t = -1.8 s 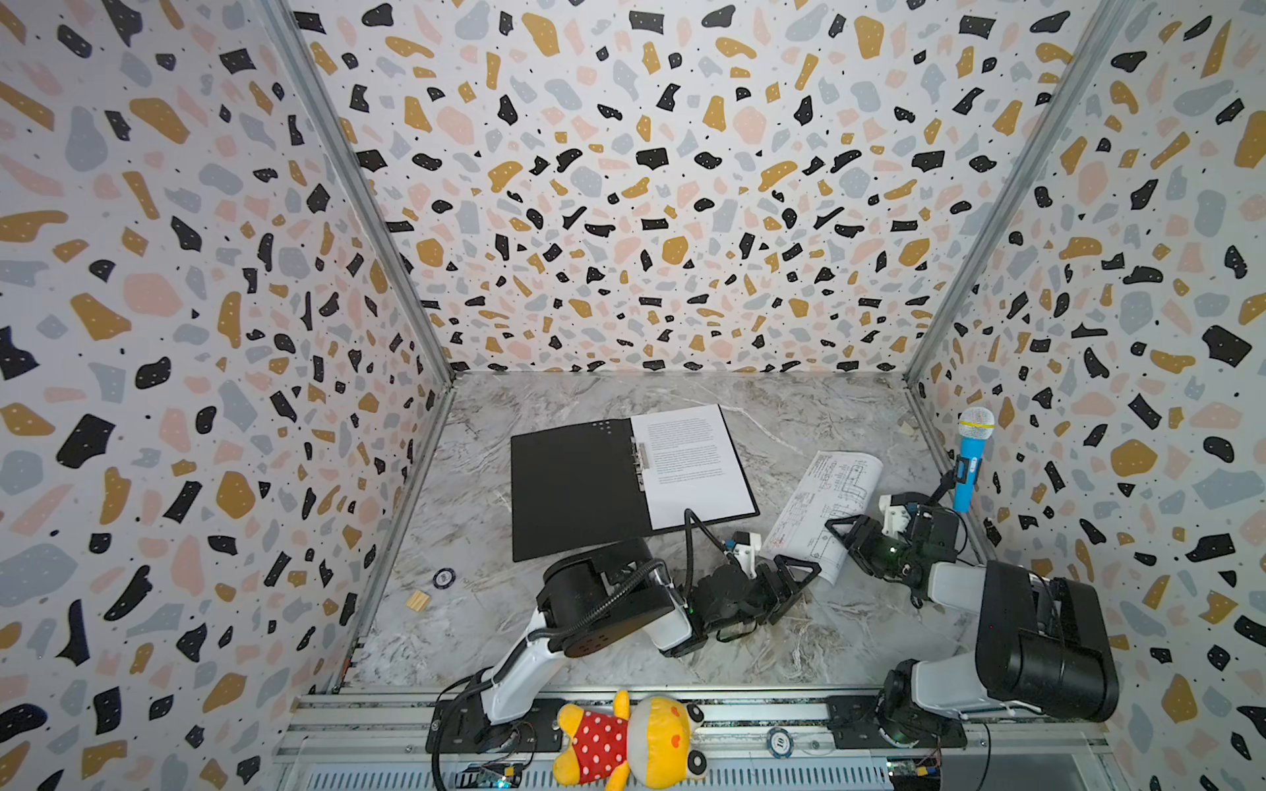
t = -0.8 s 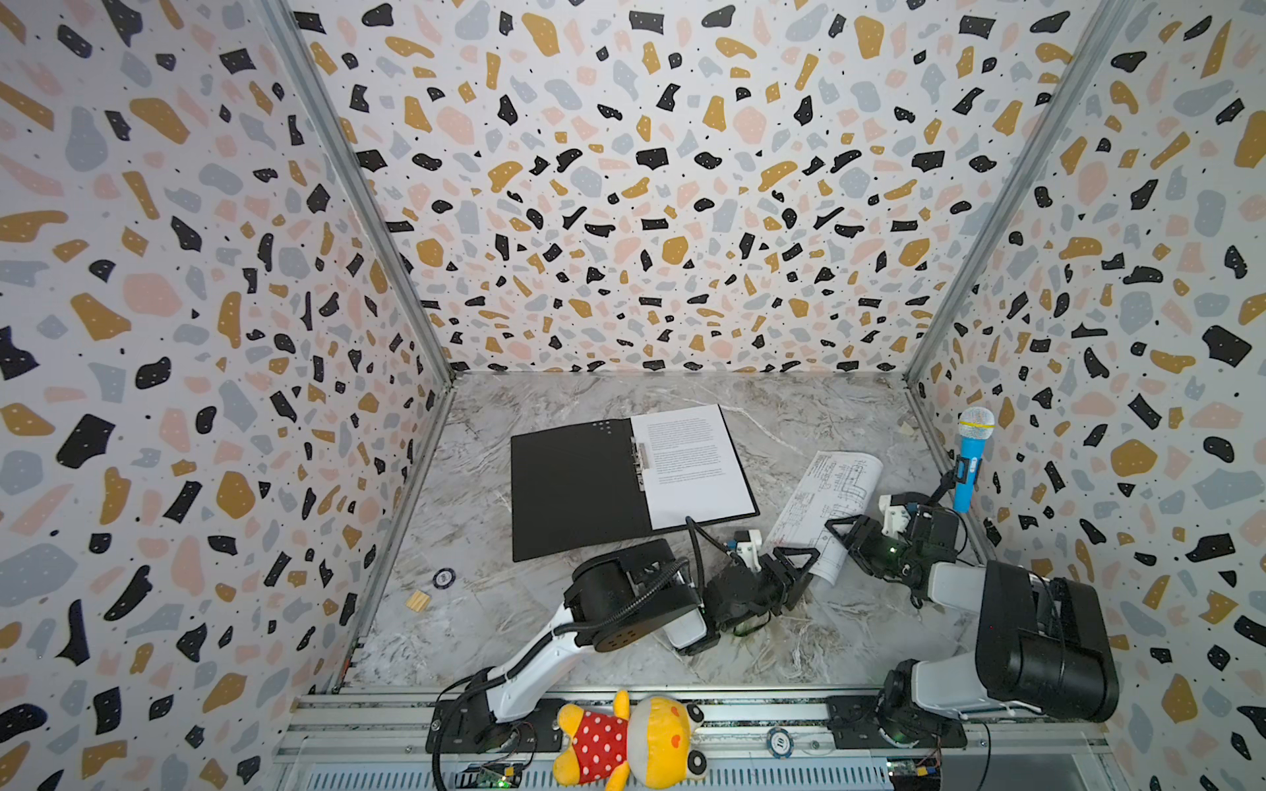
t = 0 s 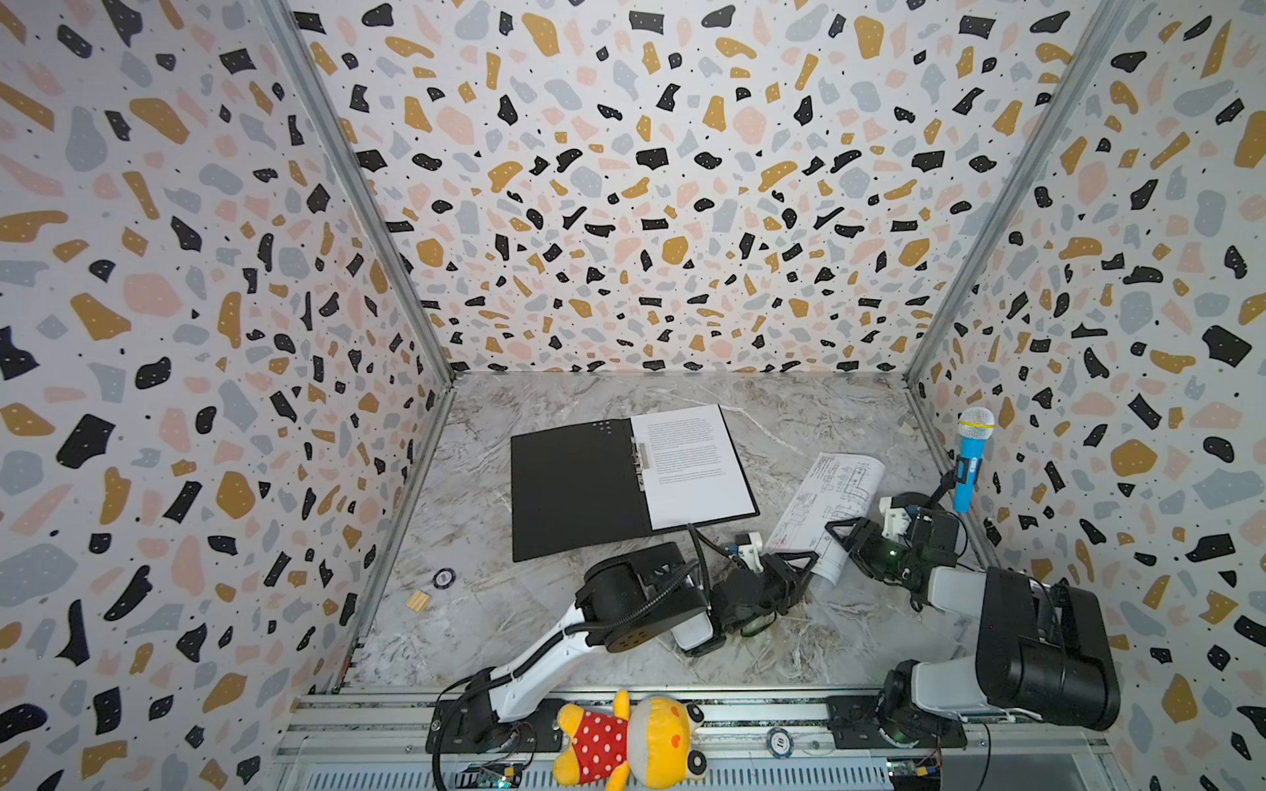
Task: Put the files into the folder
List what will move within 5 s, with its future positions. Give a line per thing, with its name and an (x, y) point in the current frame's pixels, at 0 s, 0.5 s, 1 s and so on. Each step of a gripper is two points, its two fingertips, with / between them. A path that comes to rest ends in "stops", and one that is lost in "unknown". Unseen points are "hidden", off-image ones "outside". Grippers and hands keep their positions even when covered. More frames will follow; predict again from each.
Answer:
white sheet with technical drawing: (825, 514) (827, 514) (836, 512) (840, 510) (829, 509) (821, 517) (817, 528) (817, 524) (817, 511) (807, 471) (744, 425)
robot's left gripper: (817, 564)/(817, 556) (816, 558)/(816, 558) (824, 552)/(824, 552) (824, 529)/(824, 529) (811, 519)/(811, 519) (798, 542)/(798, 542) (796, 558)/(796, 558) (797, 561)/(798, 559) (787, 567)/(798, 543) (733, 536)/(753, 514) (638, 492)/(666, 472)
robot's right gripper: (831, 525)/(844, 541) (831, 525)/(846, 542) (845, 525)/(862, 550) (852, 522)/(867, 548) (848, 531)/(858, 559) (850, 532)/(856, 554) (855, 531)/(859, 545) (861, 530)/(862, 533) (857, 511)/(857, 512) (831, 450)/(831, 450) (732, 395)/(732, 395)

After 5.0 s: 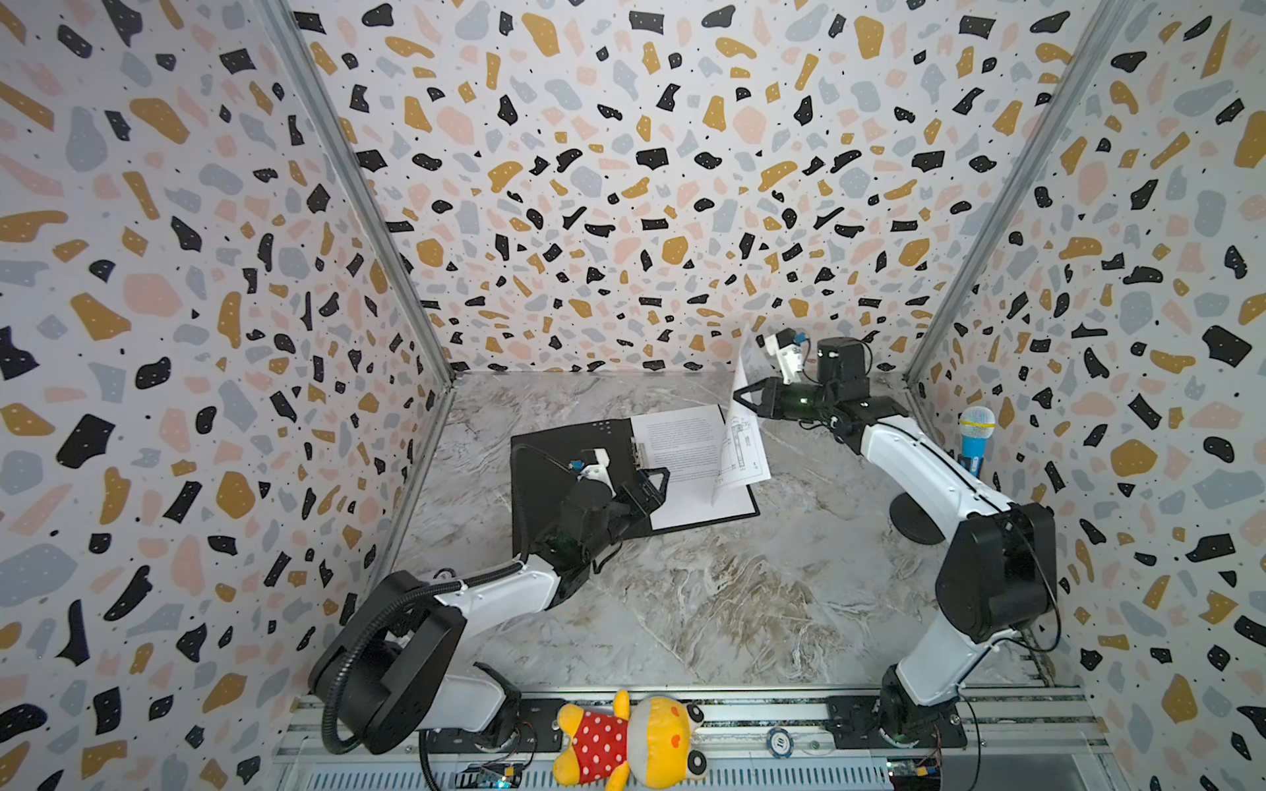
white sheet with technical drawing: (744, 425) (722, 399) (723, 453) (714, 470) (698, 462) stops
robot's left gripper: (638, 492)/(666, 472) (595, 503)/(624, 480) (590, 506)/(623, 485) (595, 485)/(630, 468) (604, 475)/(637, 460) (607, 474)/(639, 460) (606, 474)/(638, 459) (607, 474)/(638, 459) (606, 474)/(637, 459) (604, 471)/(635, 455) (619, 443)/(647, 429)
robot's right gripper: (732, 395)/(732, 395) (752, 390)/(752, 390) (755, 458)/(755, 458) (745, 449)/(745, 449) (727, 441)/(727, 441) (721, 444)/(721, 444) (721, 443)/(721, 443) (720, 443)/(721, 444) (718, 443)/(728, 449) (723, 438)/(742, 445) (738, 445)/(759, 454)

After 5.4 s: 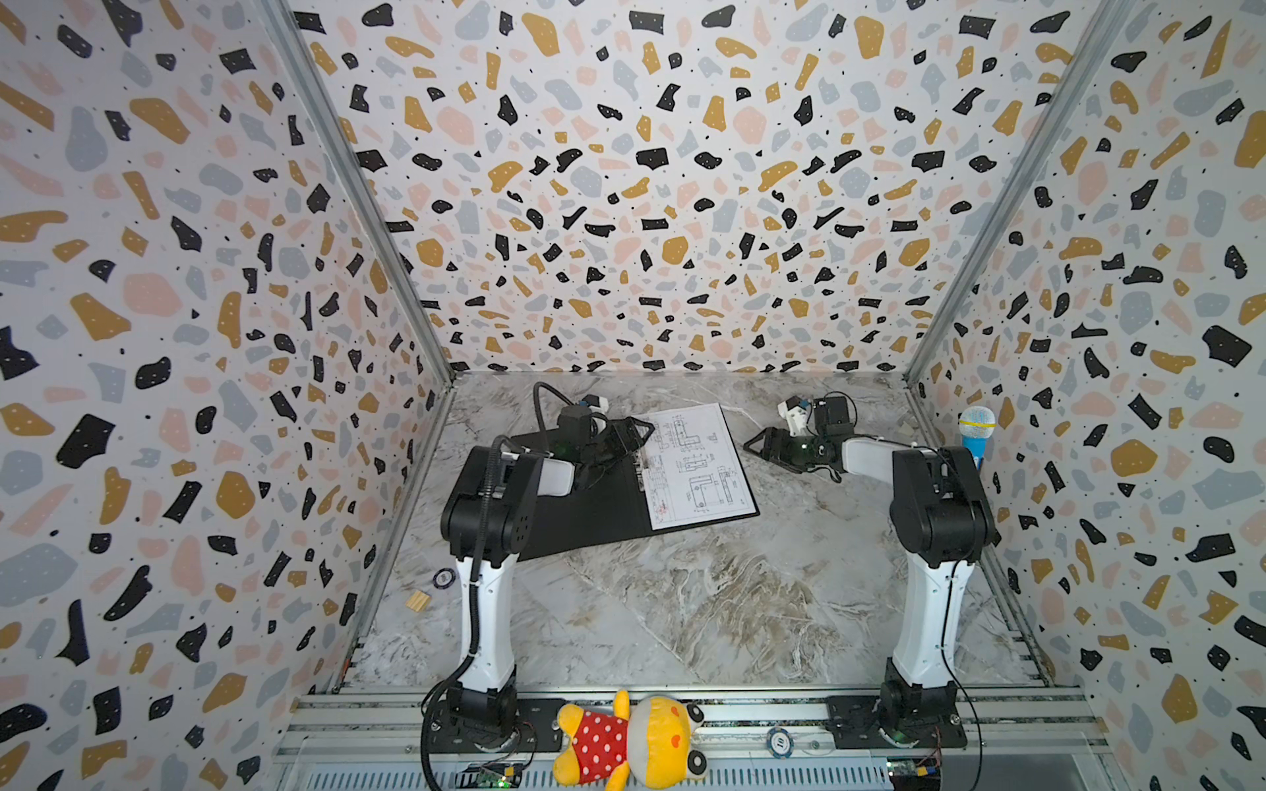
robot's left gripper: (627, 442)/(651, 428) (632, 440)/(653, 425) (635, 442)/(654, 426) (635, 444)/(653, 427) (635, 446)/(651, 430) (621, 448)/(640, 431) (618, 452)/(628, 445) (625, 453)/(631, 449) (631, 455)/(635, 453) stops
robot's right gripper: (746, 446)/(766, 455) (746, 447)/(766, 455) (746, 447)/(766, 455) (746, 448)/(766, 456) (746, 451)/(765, 459) (729, 449)/(747, 455) (720, 450)/(738, 457) (721, 449)/(738, 455) (721, 449)/(738, 455) (713, 452)/(727, 458) (669, 462)/(678, 467)

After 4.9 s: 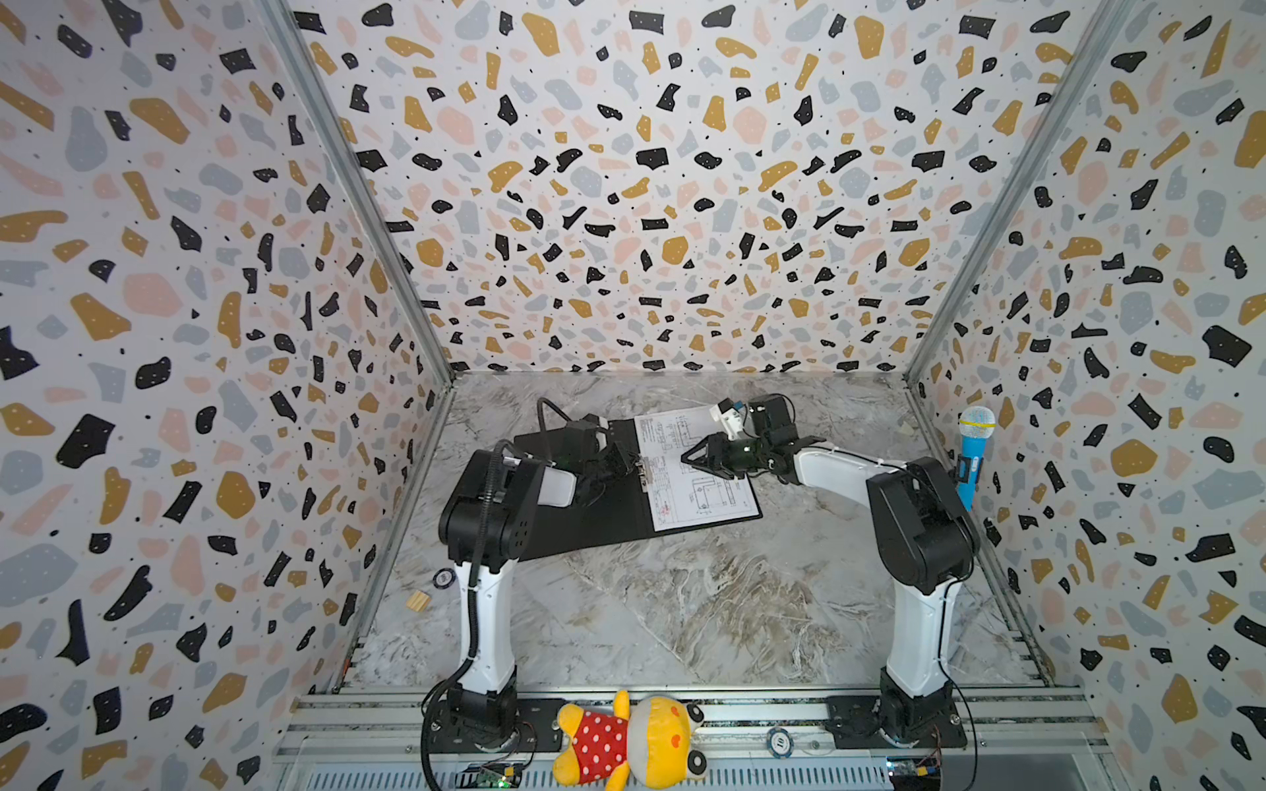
robot's right gripper: (680, 459)/(690, 465) (651, 475)/(661, 481) (647, 465)/(655, 472) (643, 466)/(651, 474) (640, 463)/(647, 471) (637, 465)/(643, 473) (637, 465)/(642, 471) (637, 465)/(641, 469) (639, 472)/(641, 475) (641, 479)/(642, 480) (646, 490)/(650, 494)

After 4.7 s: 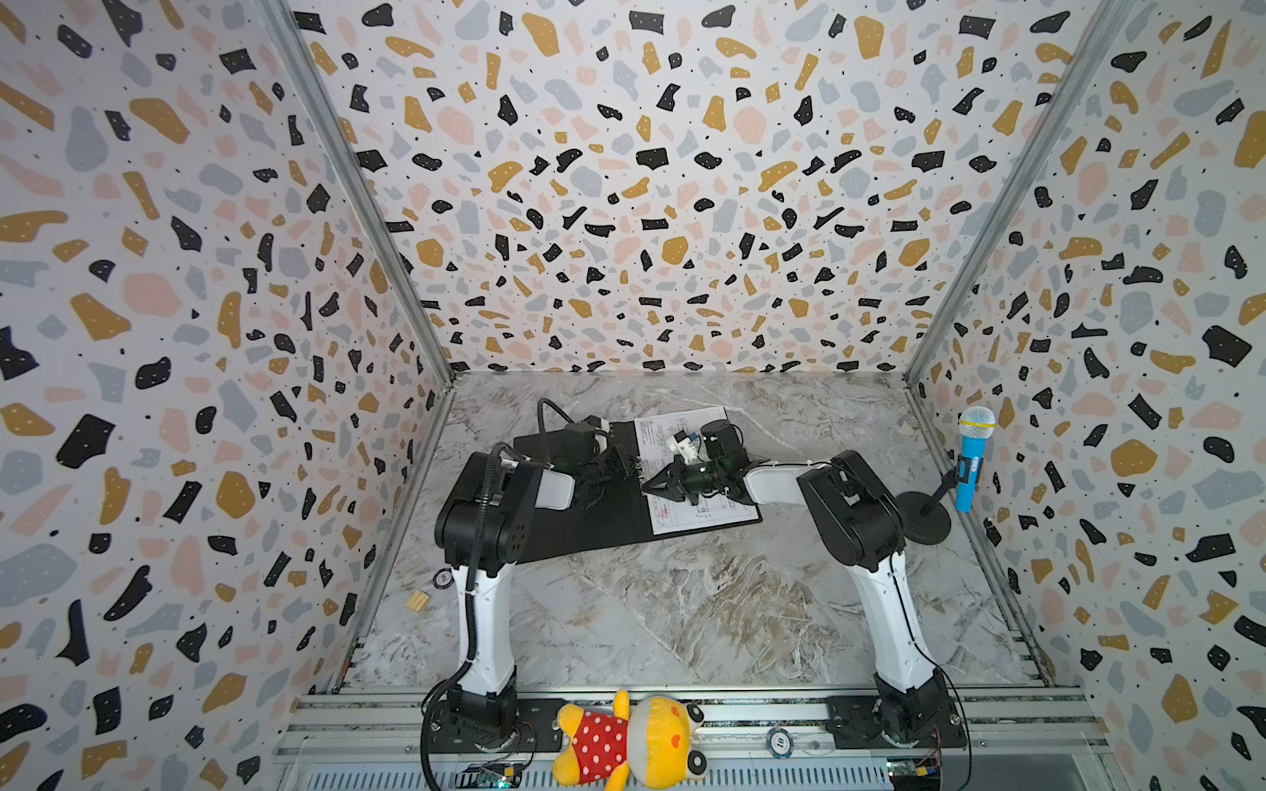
robot's right gripper: (645, 488)/(646, 489) (646, 485)/(651, 491) (644, 474)/(650, 483) (642, 466)/(648, 477) (637, 461)/(643, 472) (635, 464)/(640, 474) (635, 466)/(639, 475) (636, 468)/(639, 476) (636, 468)/(638, 473) (637, 474)/(638, 475) (646, 483)/(646, 484)

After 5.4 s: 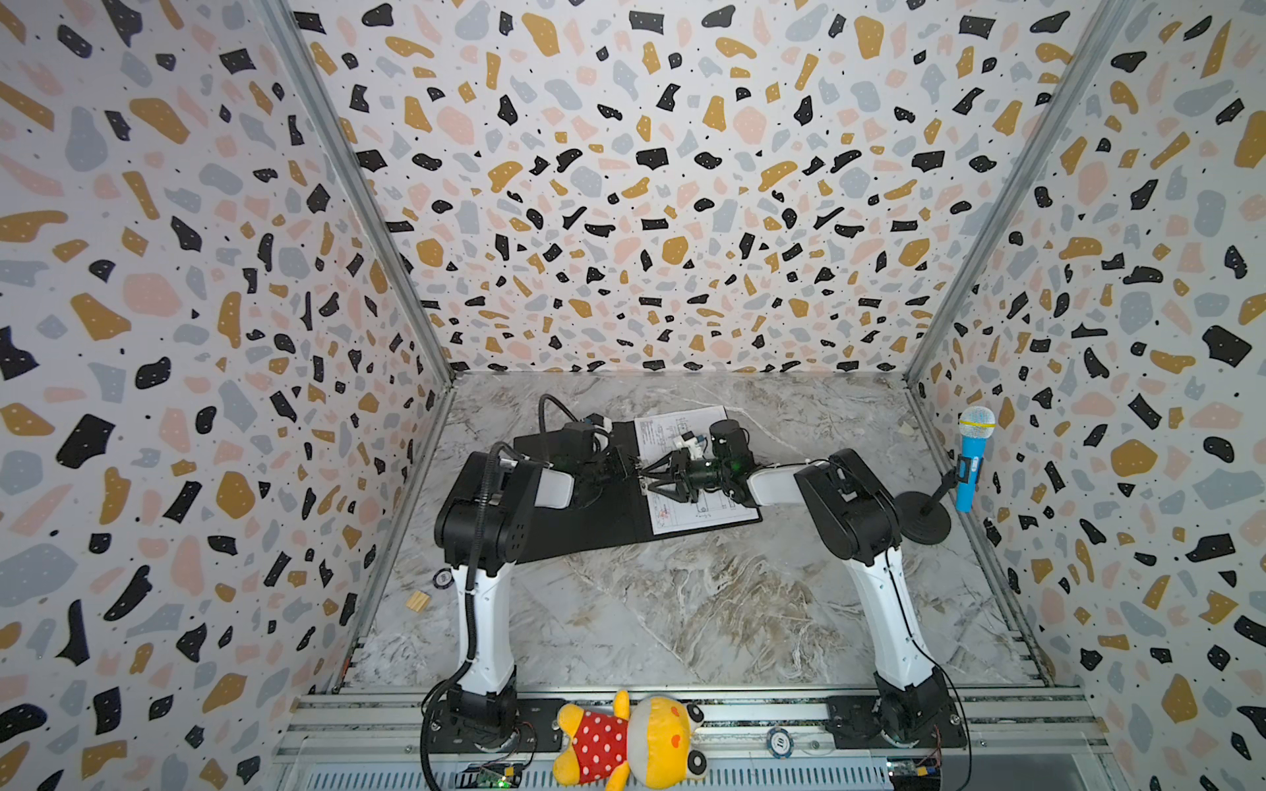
robot's right gripper: (644, 474)/(650, 487) (647, 453)/(652, 461) (638, 464)/(644, 475) (638, 468)/(643, 479) (636, 467)/(641, 477) (636, 468)/(640, 476) (635, 472)/(636, 476) (634, 478)/(635, 480) (638, 488)/(638, 489) stops

